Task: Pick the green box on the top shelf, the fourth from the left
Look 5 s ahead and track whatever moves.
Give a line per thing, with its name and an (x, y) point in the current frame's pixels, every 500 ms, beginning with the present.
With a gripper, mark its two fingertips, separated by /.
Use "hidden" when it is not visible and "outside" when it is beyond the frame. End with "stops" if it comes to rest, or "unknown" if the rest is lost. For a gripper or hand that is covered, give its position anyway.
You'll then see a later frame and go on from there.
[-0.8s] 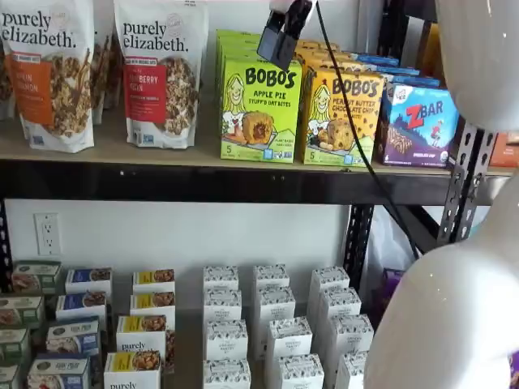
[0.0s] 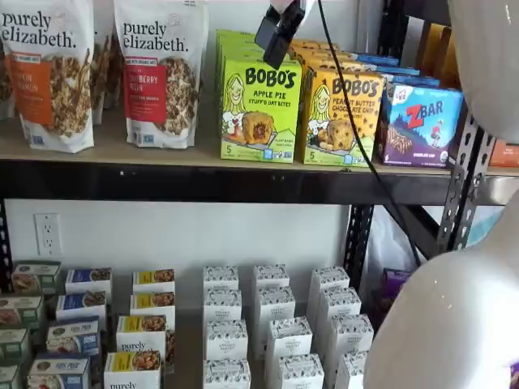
robot gripper: (271, 65)/(261, 45) (268, 71)/(259, 50) (266, 76)/(258, 54) (267, 84)/(259, 61) (268, 93)/(260, 68) (267, 98)/(259, 74) (265, 99)/(258, 80) (263, 99)/(258, 85) stops

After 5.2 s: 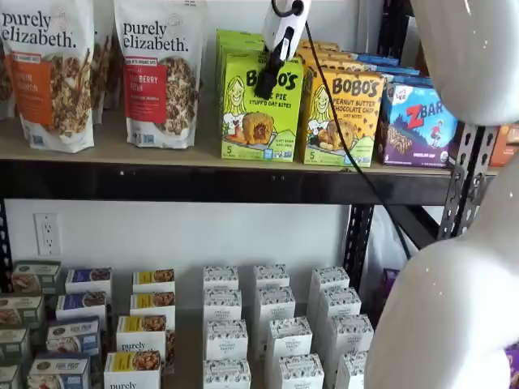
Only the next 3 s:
green Bobo's apple pie box: (261, 108) (261, 107) (263, 100) (272, 85) (284, 81) (298, 91) (307, 109)
robot gripper: (263, 97)/(258, 85) (262, 97)/(258, 85) (264, 88)/(259, 75) (273, 71)/(267, 59) (284, 65)/(278, 55) (299, 76)/(291, 64) (309, 94)/(300, 81)

